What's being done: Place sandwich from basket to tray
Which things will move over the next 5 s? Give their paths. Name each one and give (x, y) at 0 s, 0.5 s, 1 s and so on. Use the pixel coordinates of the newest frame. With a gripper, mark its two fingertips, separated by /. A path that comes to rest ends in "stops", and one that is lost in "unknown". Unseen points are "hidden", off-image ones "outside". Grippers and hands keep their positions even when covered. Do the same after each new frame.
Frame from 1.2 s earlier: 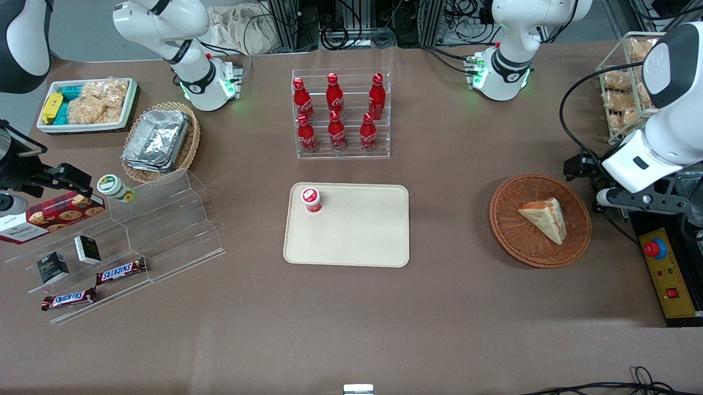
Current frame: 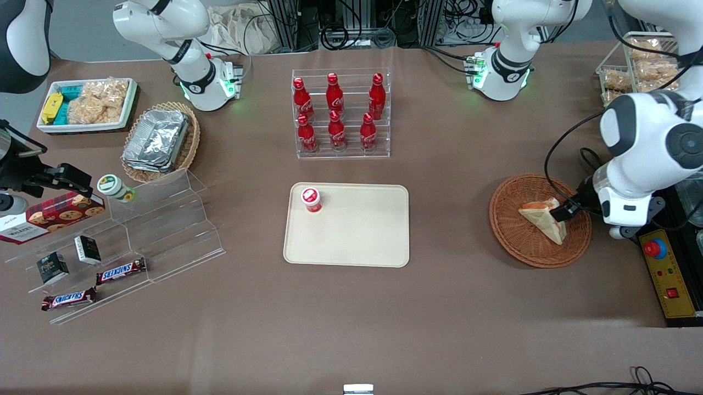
triangular sandwich: (546, 219) (546, 219) (546, 219) (546, 219) (545, 220) (523, 218) (476, 214) hidden hidden hidden hidden
gripper: (559, 220)/(581, 199) (557, 223)/(570, 197) (556, 223)/(567, 197) (548, 226)/(558, 202) (548, 222)/(552, 213) (536, 211)/(541, 206) (445, 210)/(452, 208) (390, 225)/(397, 224) (386, 228)/(395, 227) (387, 228)/(419, 222) (458, 206)/(495, 200)

